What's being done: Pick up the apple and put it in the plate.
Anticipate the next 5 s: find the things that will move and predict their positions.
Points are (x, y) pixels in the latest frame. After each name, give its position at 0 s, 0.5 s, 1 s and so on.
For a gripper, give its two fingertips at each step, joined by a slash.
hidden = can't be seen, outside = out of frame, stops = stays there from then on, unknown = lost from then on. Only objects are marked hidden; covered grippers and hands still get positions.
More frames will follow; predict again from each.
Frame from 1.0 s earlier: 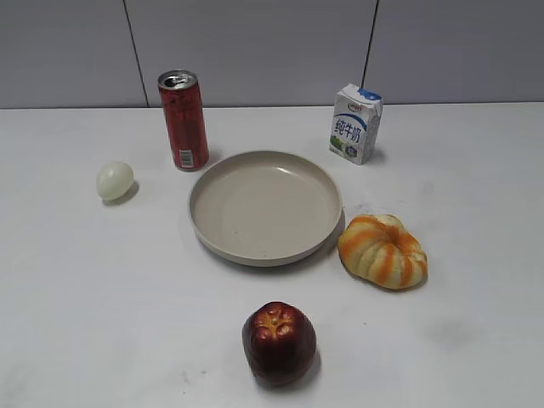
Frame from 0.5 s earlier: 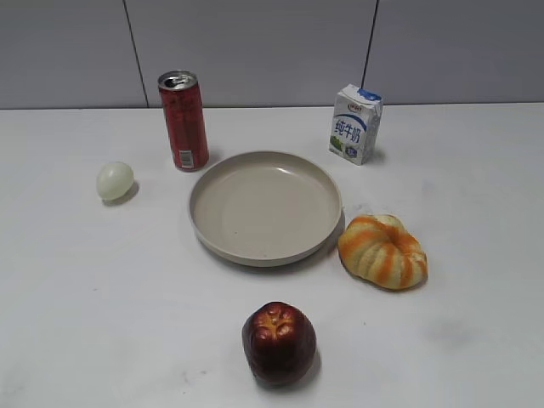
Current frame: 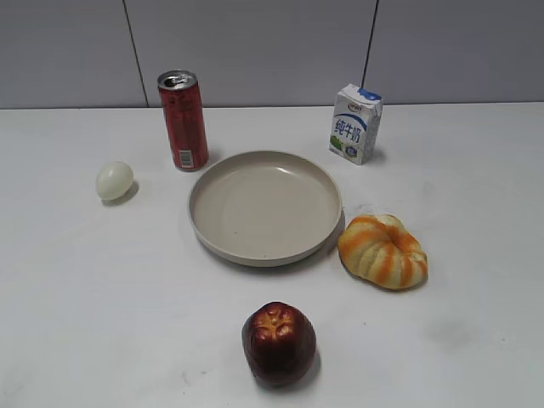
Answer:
dark red apple: (279, 343) (279, 343) (279, 343) (279, 343) (281, 349) (300, 300) (257, 204) (251, 196) (252, 203) stops
robot's left gripper: outside outside outside/(11, 203) (212, 219)/(235, 267) (271, 313)/(289, 378) (273, 313)/(287, 366) (238, 154)/(257, 183) (240, 167)/(261, 193) (231, 143)/(258, 174) (11, 67)/(57, 82) outside

